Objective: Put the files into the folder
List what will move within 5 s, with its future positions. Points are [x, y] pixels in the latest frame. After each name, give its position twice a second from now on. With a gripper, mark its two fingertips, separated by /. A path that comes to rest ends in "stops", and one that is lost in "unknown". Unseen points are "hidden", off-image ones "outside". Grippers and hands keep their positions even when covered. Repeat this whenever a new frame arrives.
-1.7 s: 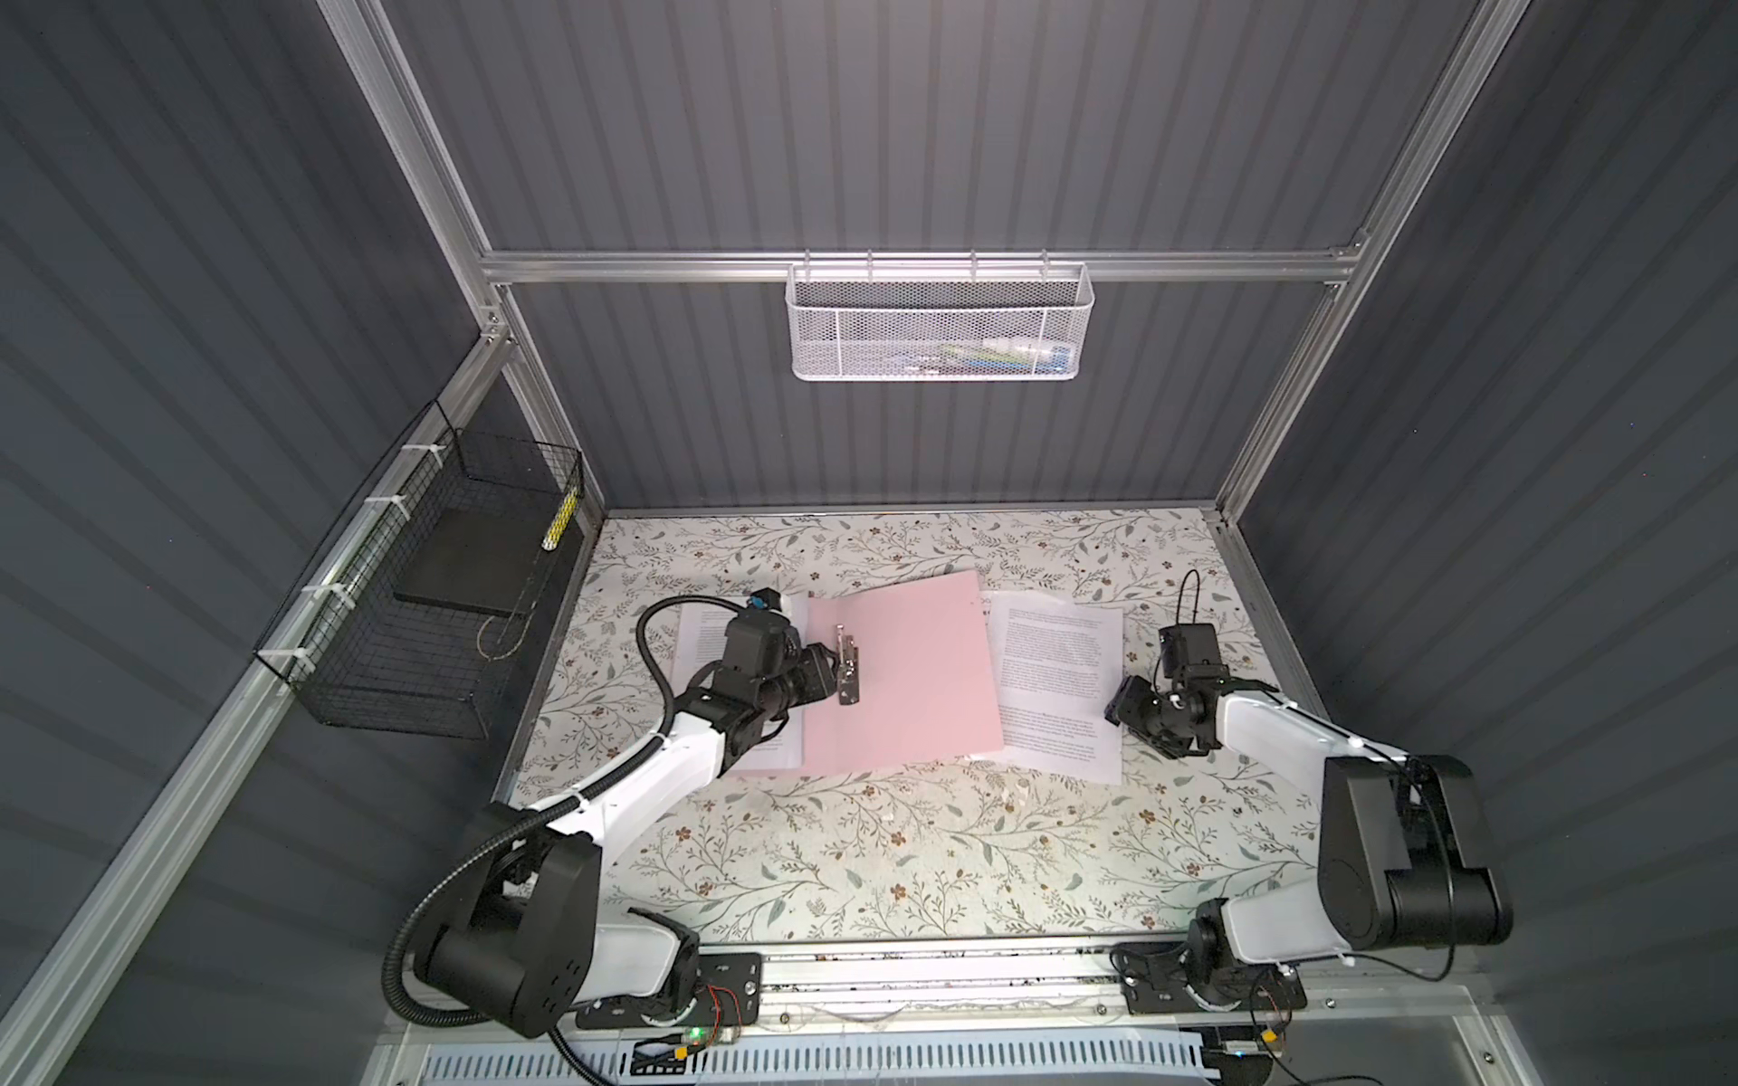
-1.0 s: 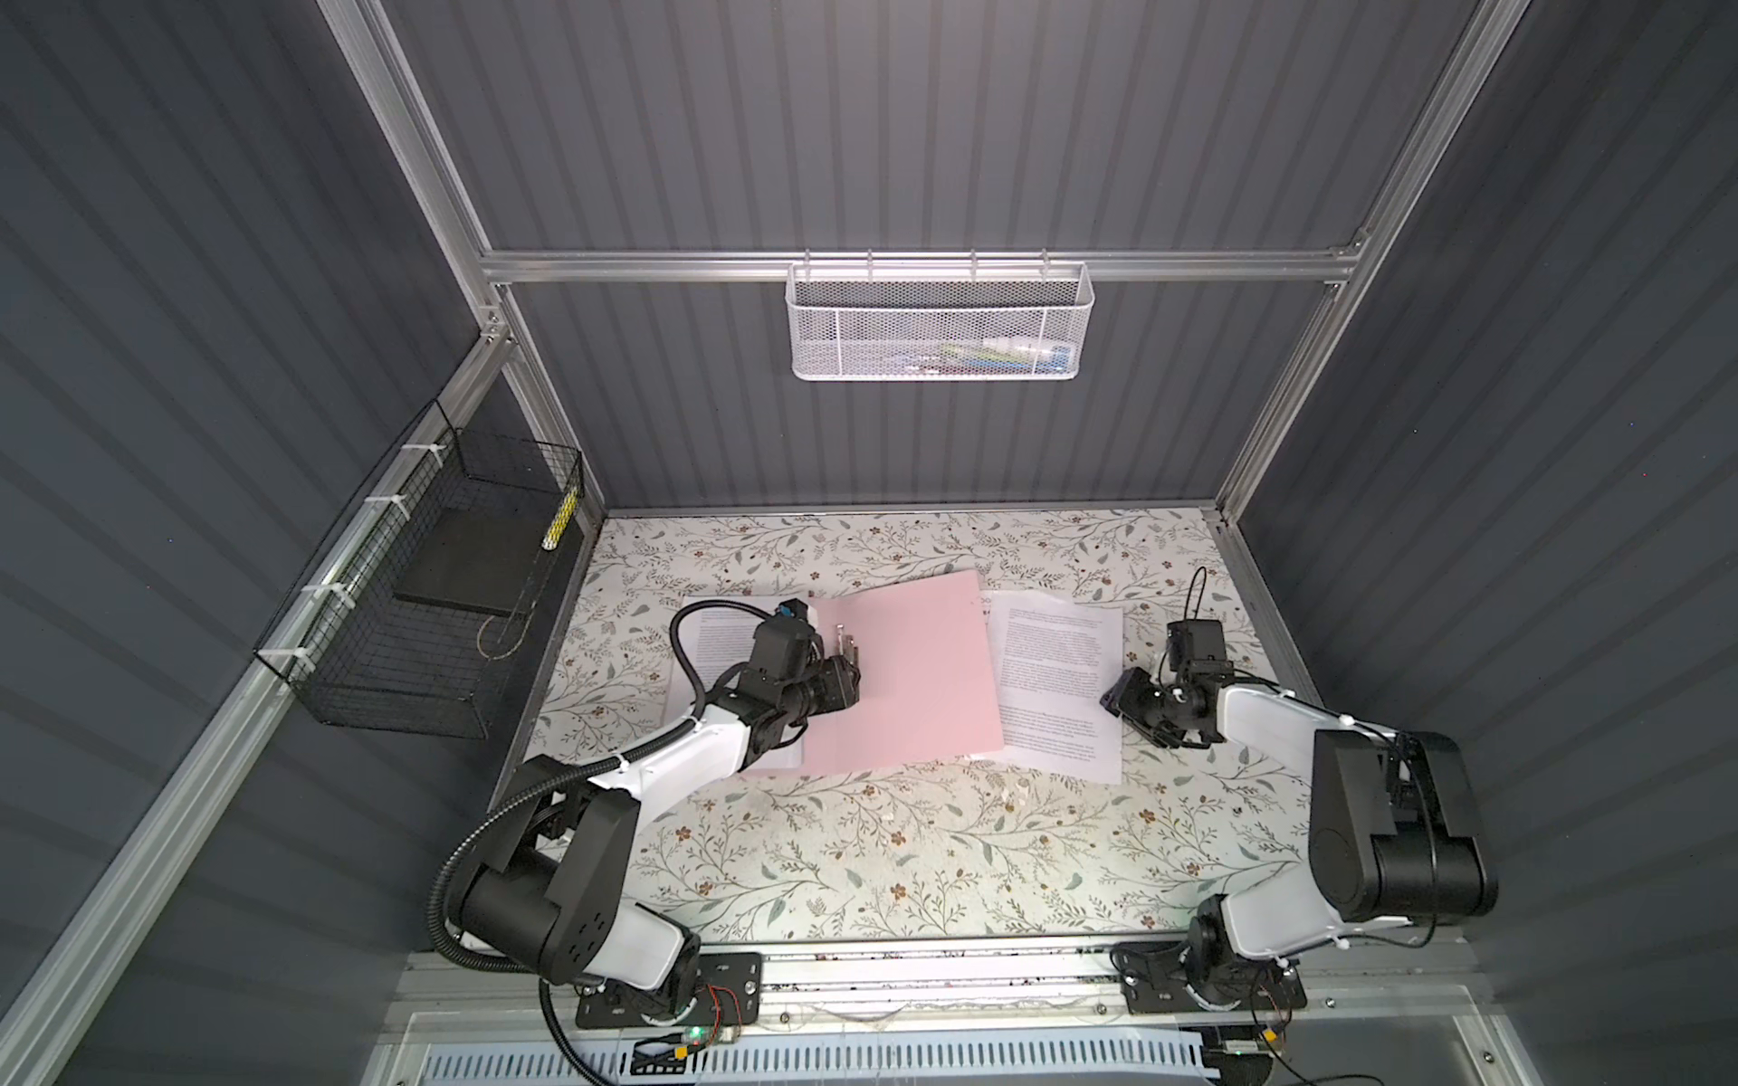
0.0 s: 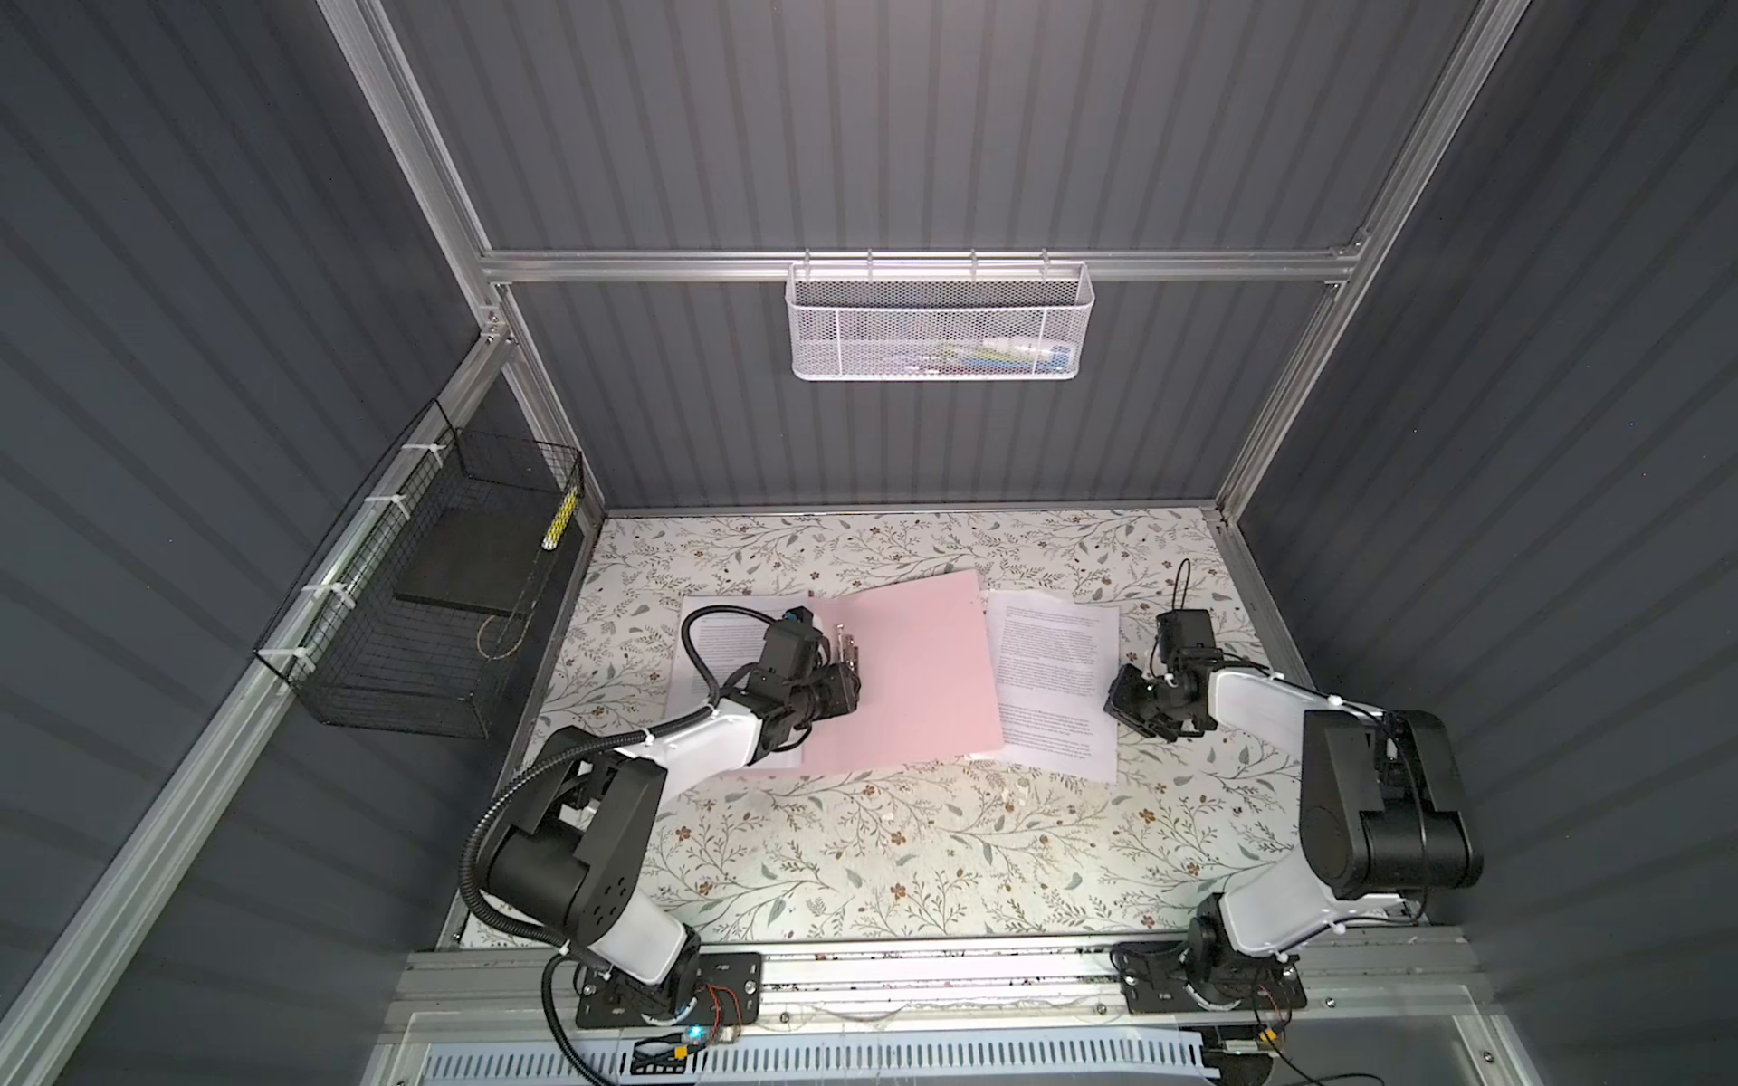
robot's left gripper: [834, 689]/[859, 684] [834, 689]/[859, 683] [834, 683]/[859, 677] [827, 680]/[852, 675] [823, 675]/[849, 670] [919, 663]/[945, 664] [958, 686]/[978, 687] stops
robot's right gripper: [1105, 708]/[1117, 715] [1112, 710]/[1113, 711] [1129, 676]/[1130, 677] [1120, 573]/[1121, 573] [1106, 579]/[1117, 587] [1098, 592]/[1118, 602] [1086, 598]/[1103, 606] [1069, 605]/[1085, 613] stops

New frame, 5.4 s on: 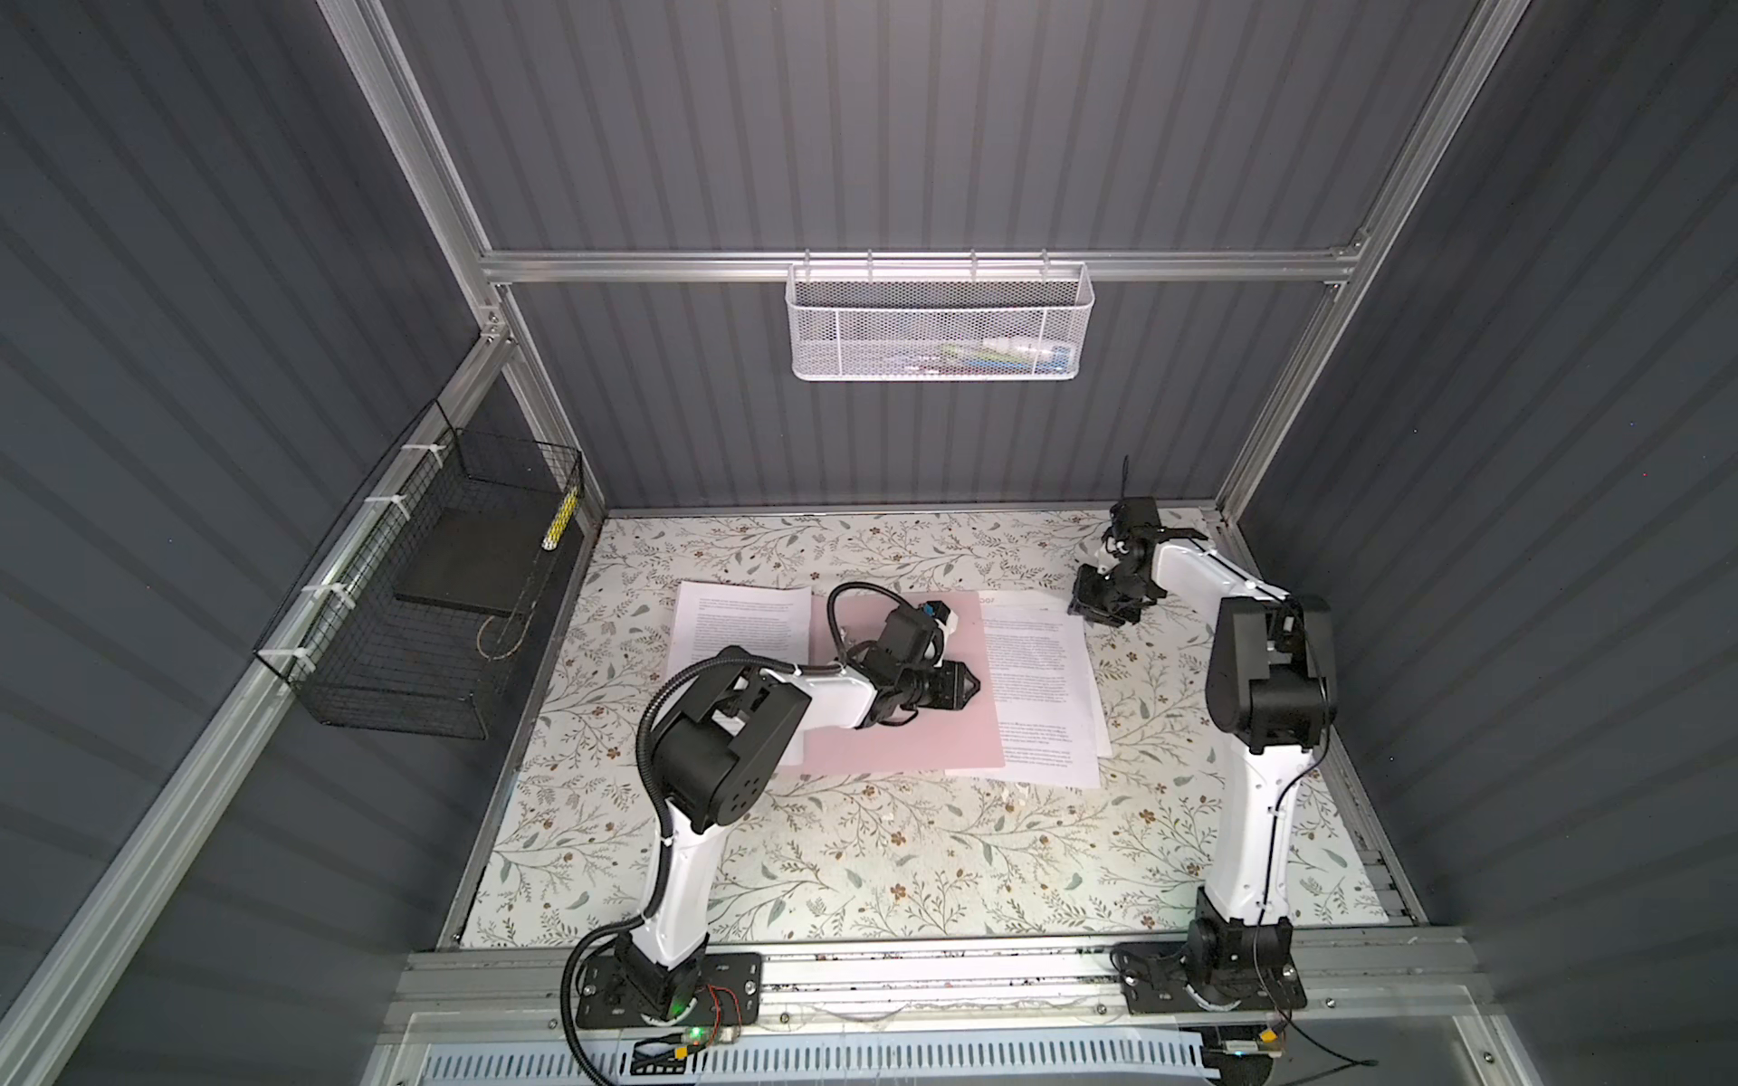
white sheet with dense text: [1024, 687] [1024, 687] [1024, 687] [1024, 689] [1024, 695] [1022, 694] [1021, 693] [1049, 647] [1045, 596] [971, 607] [926, 643]
robot's left gripper: [961, 686]/[980, 687] [962, 685]/[980, 686] [962, 684]/[981, 685] [963, 683]/[982, 685] [963, 683]/[982, 685] [963, 682]/[981, 684] [959, 679]/[978, 680] [947, 642]/[971, 643] [863, 629]/[893, 630] [804, 649]/[843, 646] [808, 656]/[848, 653]
robot's right gripper: [1068, 611]/[1085, 617] [1065, 613]/[1083, 619] [1055, 615]/[1070, 621] [1051, 624]/[1066, 630] [1053, 645]/[1069, 652] [1058, 649]/[1075, 655] [1066, 664]/[1067, 665] [1086, 599]/[1087, 600] [1068, 524]/[1069, 524] [960, 558]/[960, 558] [956, 588]/[956, 589]

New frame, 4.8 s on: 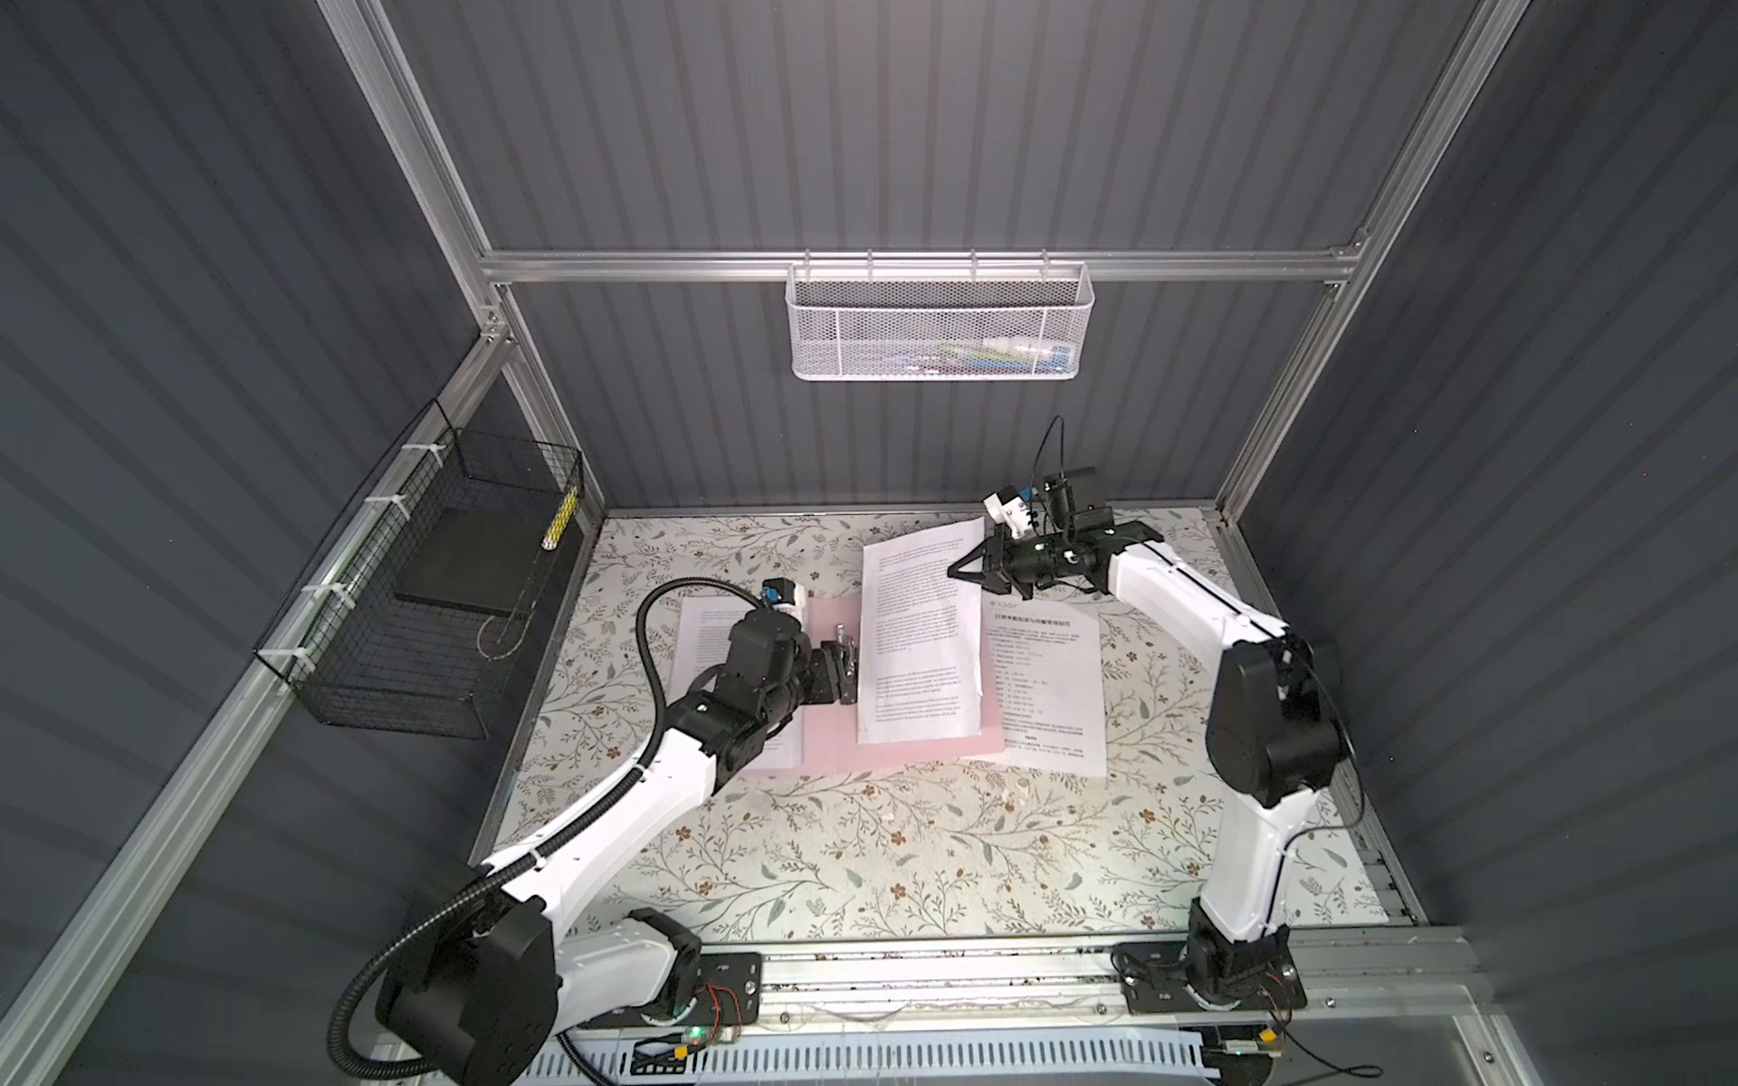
white sheet with dense text: [921, 635] [934, 654] [922, 666] stops
robot's left gripper: [806, 654]/[846, 651] [814, 660]/[852, 658] [817, 658]/[854, 656] [819, 661]/[856, 658] [821, 664]/[857, 661] [821, 665]/[858, 662] [838, 661]/[874, 659] [972, 645]/[1003, 651] [1017, 650]/[1044, 655] [1021, 655]/[1046, 659] [1019, 668]/[1042, 670]
robot's right gripper: [949, 572]/[949, 573] [954, 592]/[954, 593] [948, 604]/[948, 605] [935, 599]/[936, 599] [930, 608]/[930, 609] [926, 605]/[948, 616] [1042, 600]/[1077, 611] [1092, 690]/[1126, 710] [1091, 687]/[1114, 703] stops

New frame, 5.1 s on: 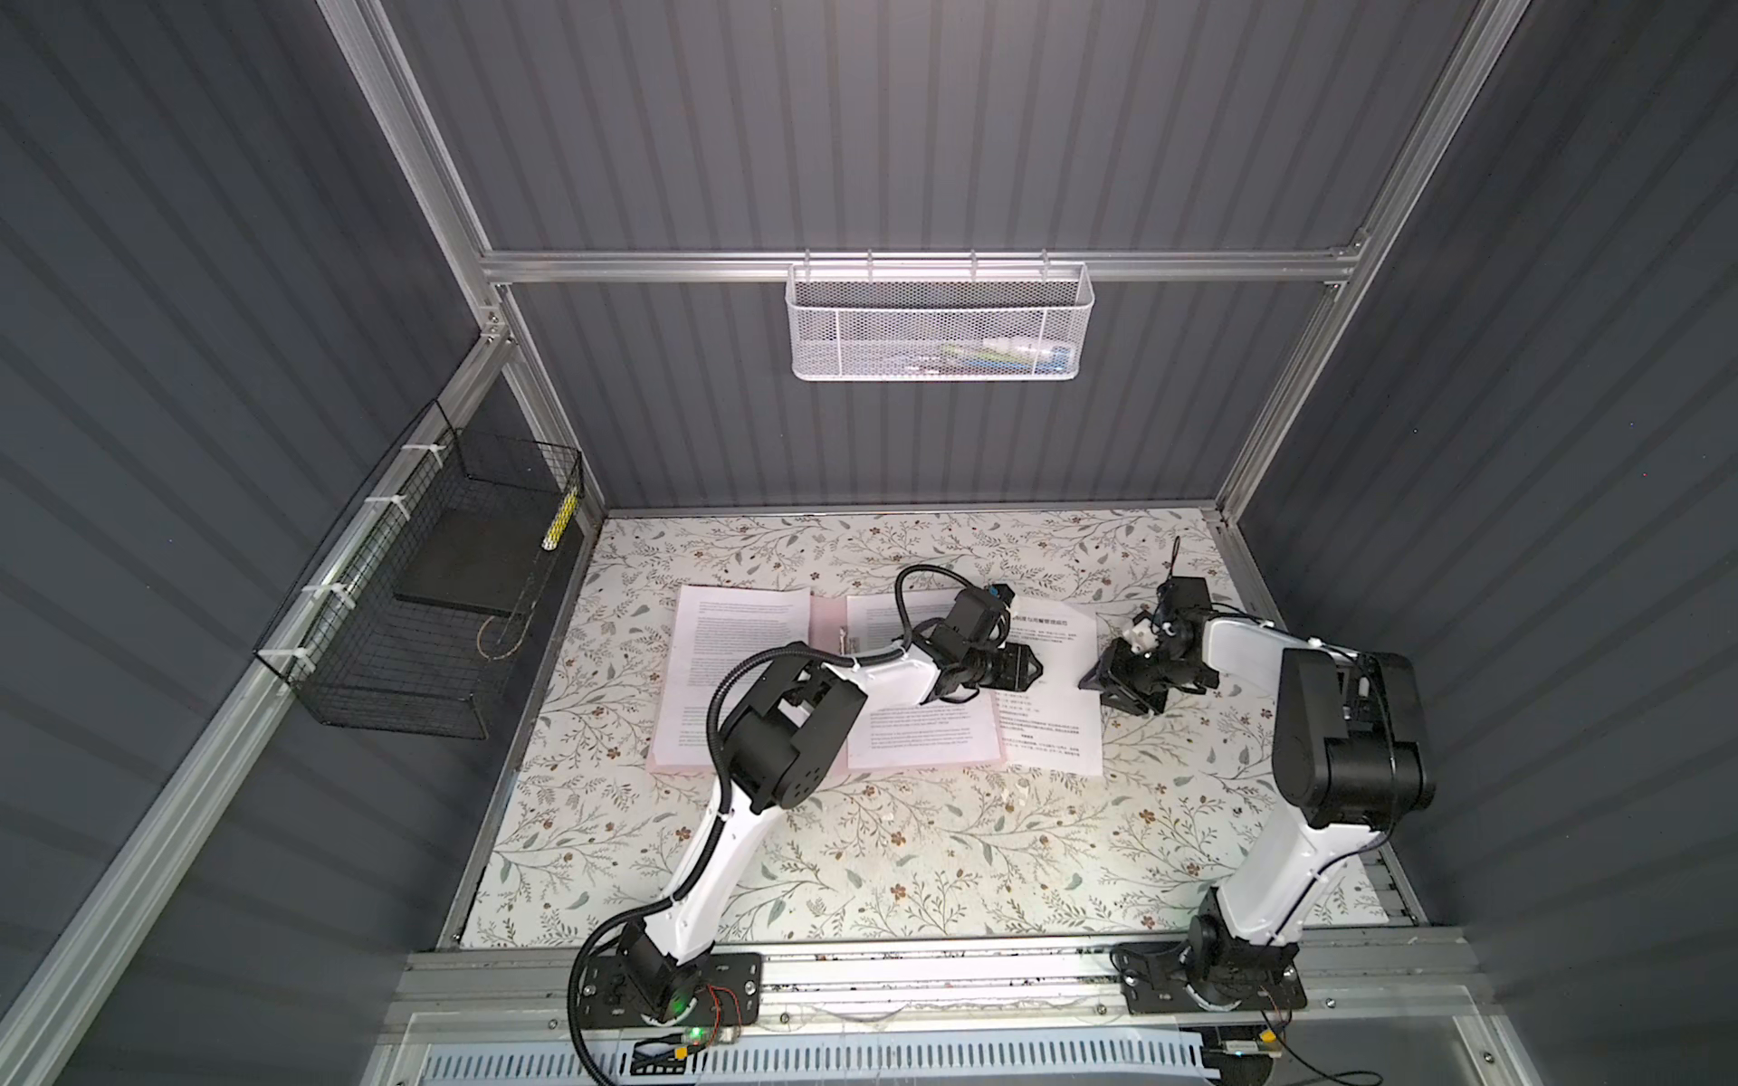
white sheet with bold heading: [1035, 684] [1033, 681] [1035, 677] [1072, 637] [1084, 566] [999, 555] [937, 588] [915, 614] [912, 634] [910, 647] [910, 652]
robot's left gripper: [1019, 668]/[1043, 671] [1023, 670]/[1045, 671] [1023, 669]/[1045, 671] [1026, 633]/[1058, 638] [939, 613]/[978, 623] [801, 640]/[836, 635] [803, 650]/[841, 640] stops
robot's right gripper: [1080, 685]/[1098, 699] [1067, 668]/[1081, 681] [1071, 675]/[1072, 675] [1105, 633]/[1105, 634] [1145, 549]/[1146, 550] [1027, 550]/[1027, 551] [968, 569]/[969, 569] [948, 585]/[948, 586] [949, 608]/[950, 608] [949, 619]/[949, 619] [947, 625]/[948, 625]

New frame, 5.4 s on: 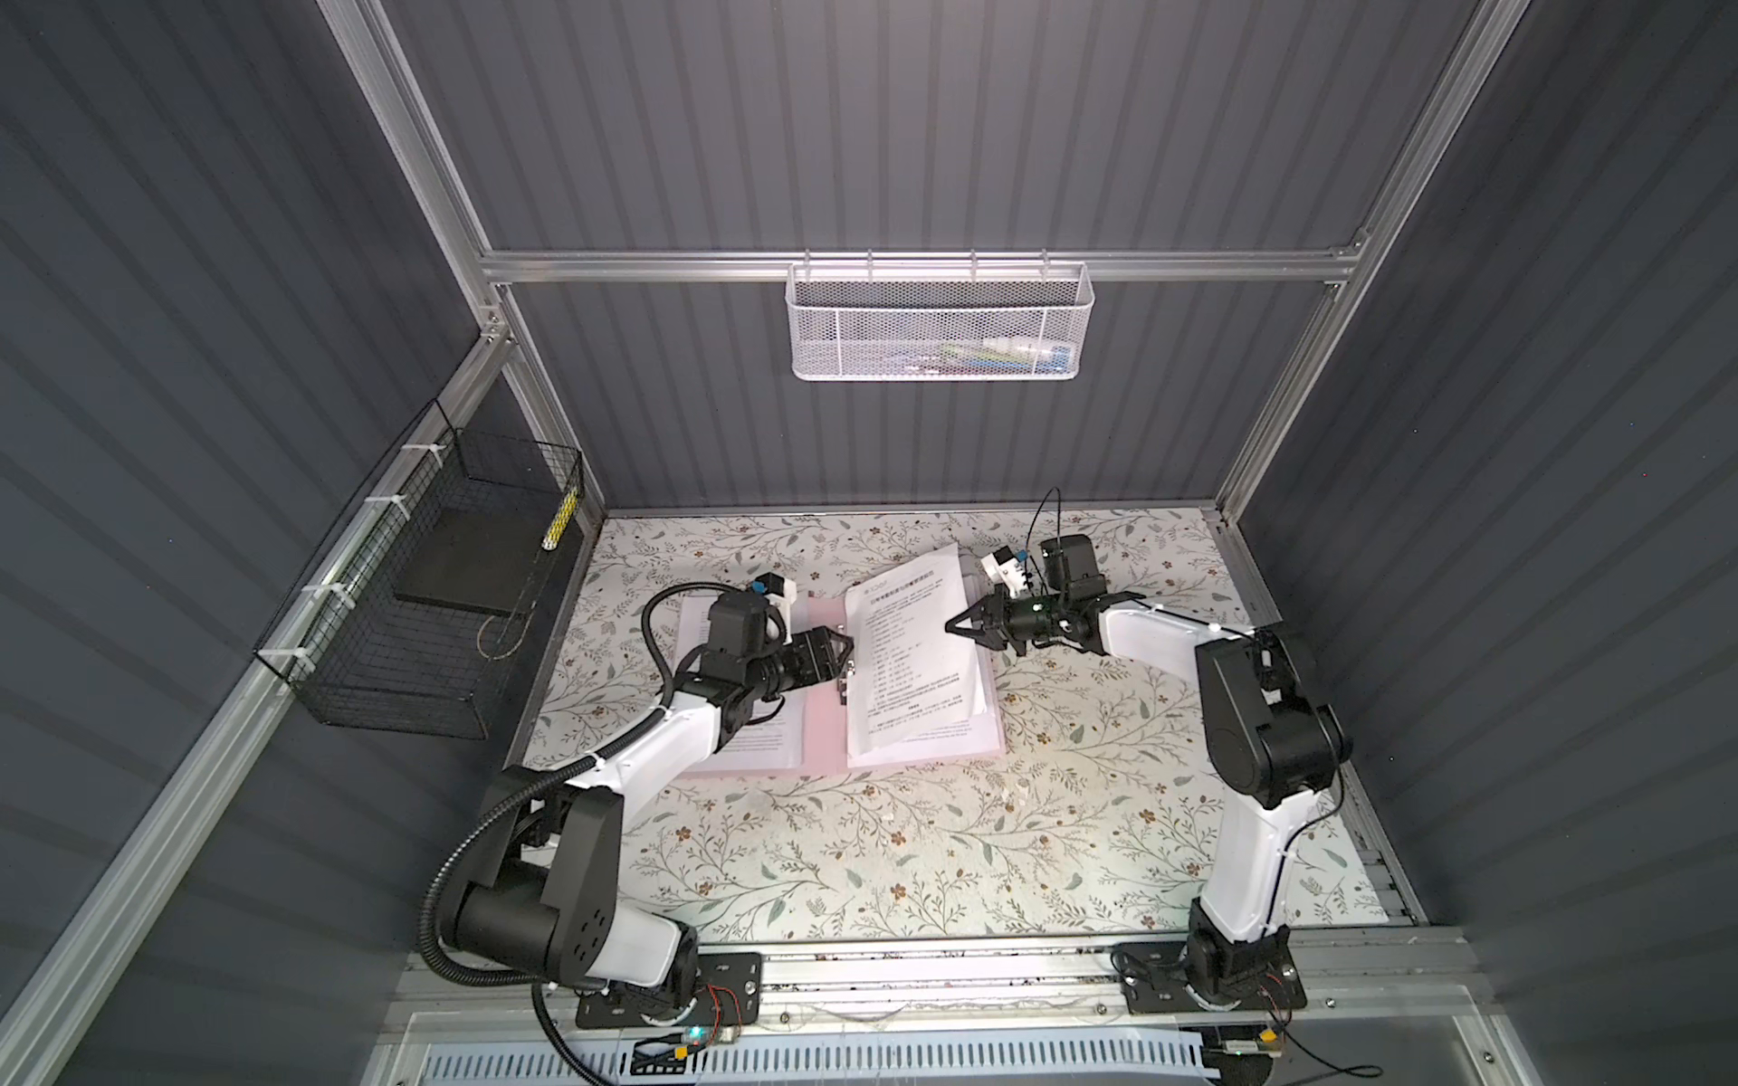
robot's left gripper: [816, 653]/[850, 643] [816, 656]/[850, 646] [815, 658]/[850, 647] [808, 657]/[843, 647] [810, 619]/[844, 613] [829, 621]/[860, 615] [838, 627]/[866, 622] [847, 622]/[870, 615] [856, 622]/[874, 616] [852, 635]/[869, 630] [838, 651]/[855, 646]
robot's right gripper: [946, 628]/[947, 629] [944, 636]/[947, 639] [951, 642]/[969, 653] [1005, 628]/[1032, 634] [950, 634]/[951, 634] [924, 652]/[925, 652] [918, 659]/[918, 659] [915, 663]/[916, 663] [915, 663]/[915, 664] [915, 668]/[916, 668] [905, 675]/[911, 680]

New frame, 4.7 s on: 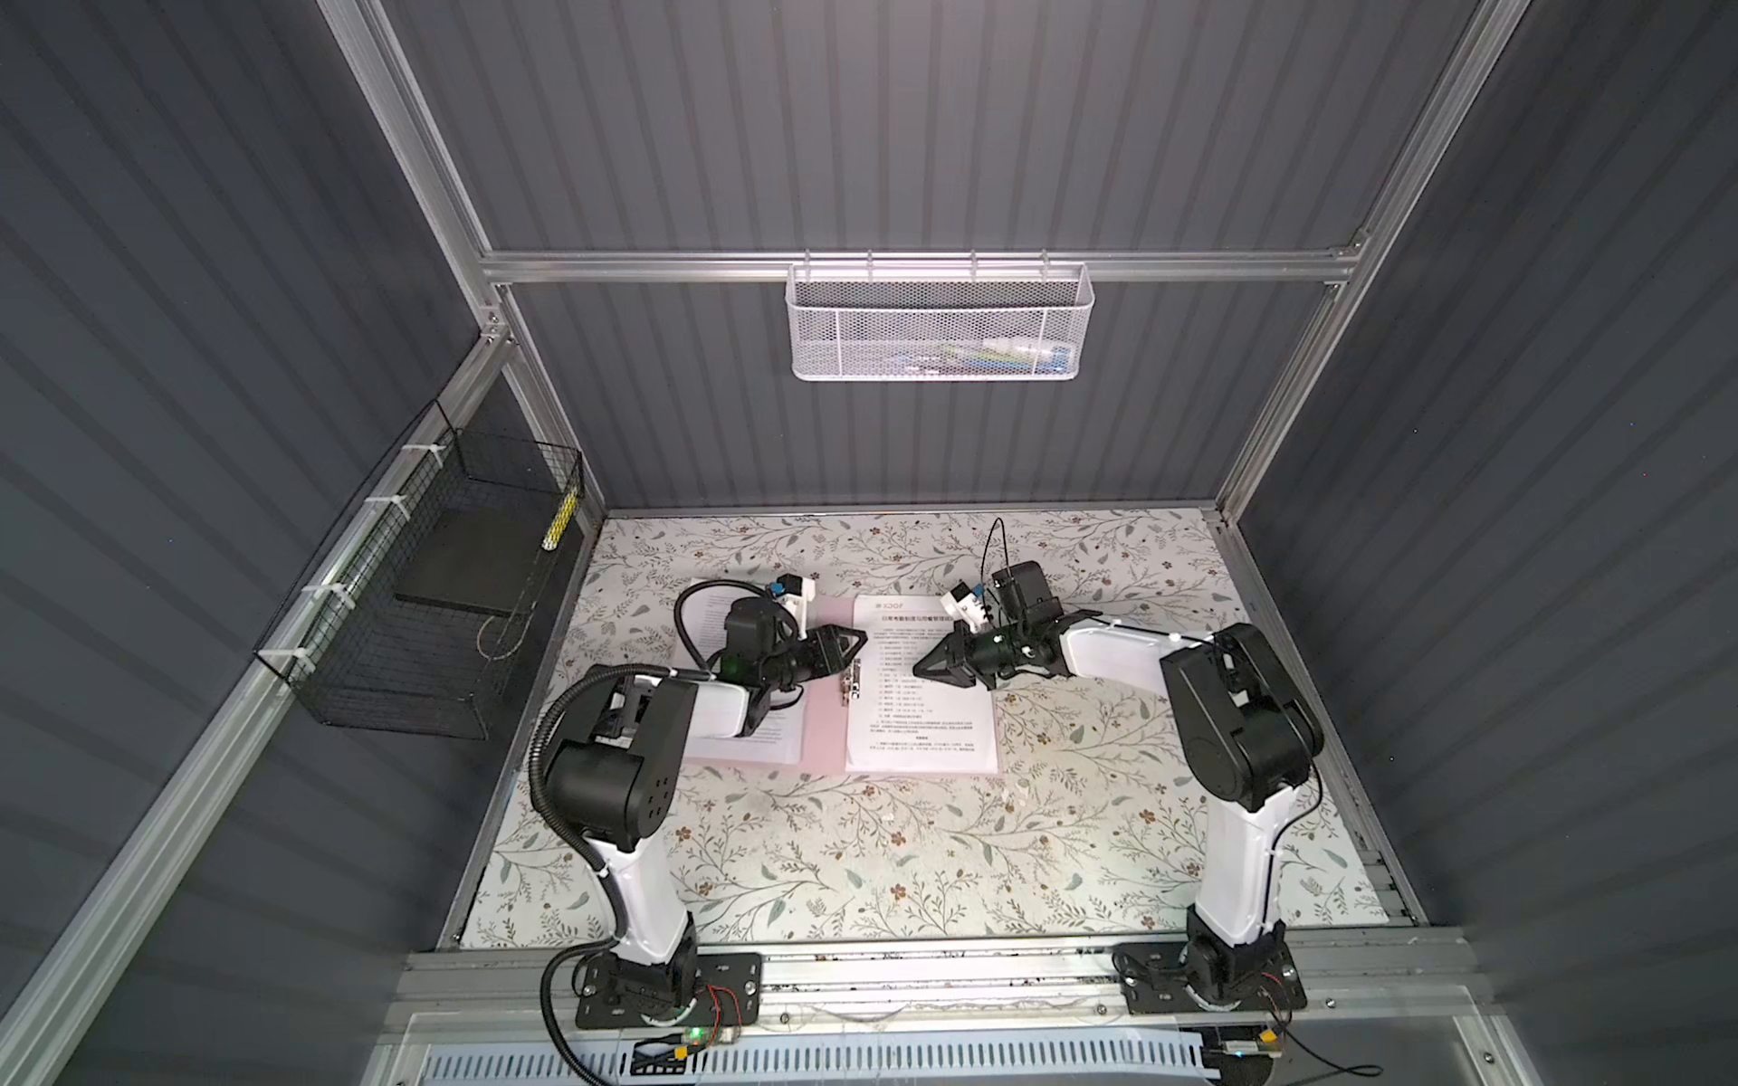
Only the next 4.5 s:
robot's left gripper: [849, 641]/[865, 636] [822, 648]/[841, 643] [767, 714]/[791, 706] [750, 744]/[773, 734] stops
robot's right gripper: [914, 672]/[914, 672] [891, 678]/[899, 685] [869, 663]/[876, 669] [866, 656]/[873, 663] [852, 655]/[862, 666] [840, 667]/[848, 675] [837, 671]/[844, 678] [835, 684]/[839, 688] stops

